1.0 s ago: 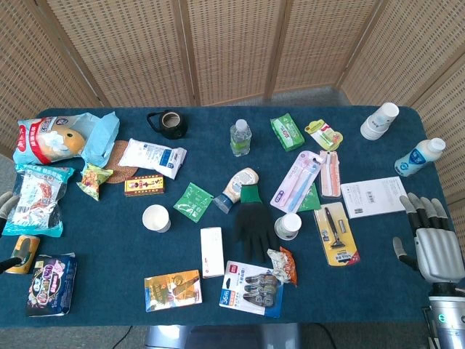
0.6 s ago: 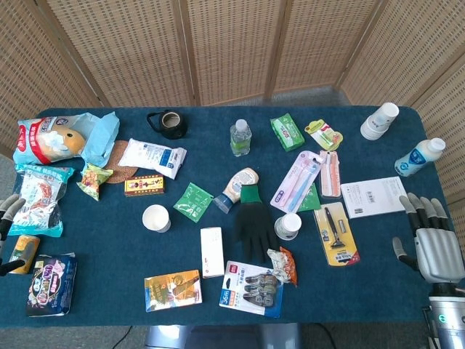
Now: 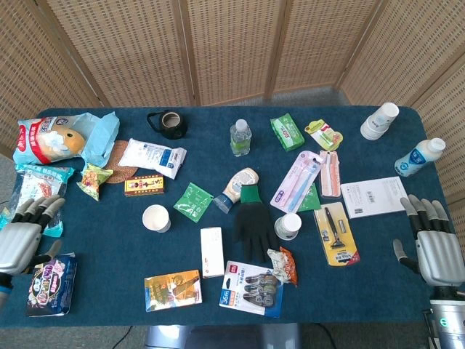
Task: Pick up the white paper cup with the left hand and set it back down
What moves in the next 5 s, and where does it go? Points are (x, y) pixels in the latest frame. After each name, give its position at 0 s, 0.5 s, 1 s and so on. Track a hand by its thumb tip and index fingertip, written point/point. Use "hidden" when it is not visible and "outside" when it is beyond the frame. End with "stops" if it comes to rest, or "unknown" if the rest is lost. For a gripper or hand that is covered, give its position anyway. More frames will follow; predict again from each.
white paper cup: (156, 219) (156, 219) (156, 219) (157, 219) (158, 221) (142, 211) (136, 220) (150, 222) stops
left robot hand: (58, 242)/(63, 200) (99, 242)/(110, 203) (128, 239)/(141, 203) (144, 236)/(157, 202) (151, 232)/(162, 206) (134, 218)/(146, 198) (131, 226)/(146, 208) (143, 230)/(165, 207) (129, 232)/(146, 199) (123, 242)/(138, 205) (128, 240)/(141, 209)
right robot hand: (396, 241)/(403, 199) (405, 245)/(413, 202) (410, 246)/(419, 204) (414, 246)/(423, 204) (416, 246)/(426, 204) (414, 246)/(424, 204) (416, 246)/(426, 204) (420, 248)/(432, 207) (416, 247)/(426, 205) stops

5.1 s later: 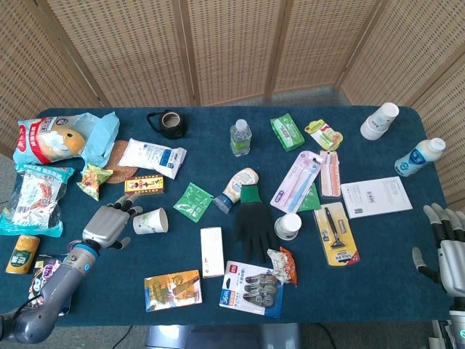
white paper cup: (151, 222) (151, 222) (151, 222) (151, 222) (149, 217) (139, 208) (137, 211) (139, 216) (142, 221) (149, 225) (149, 225)
left robot hand: (129, 239)/(141, 209) (129, 240)/(140, 211) (134, 238)/(142, 211) (138, 236)/(145, 210) (137, 230)/(144, 207) (126, 217)/(138, 198) (129, 220)/(145, 198) (138, 226)/(154, 201) (140, 229)/(159, 205) (135, 226)/(156, 197) (99, 218)/(116, 180)
right robot hand: (415, 249)/(426, 207) (413, 250)/(423, 208) (412, 251)/(420, 209) (409, 252)/(417, 210) (410, 253)/(418, 212) (408, 253)/(416, 211) (410, 253)/(417, 211) (410, 252)/(417, 211) (410, 253)/(418, 211) (411, 252)/(421, 210) (411, 242)/(421, 201)

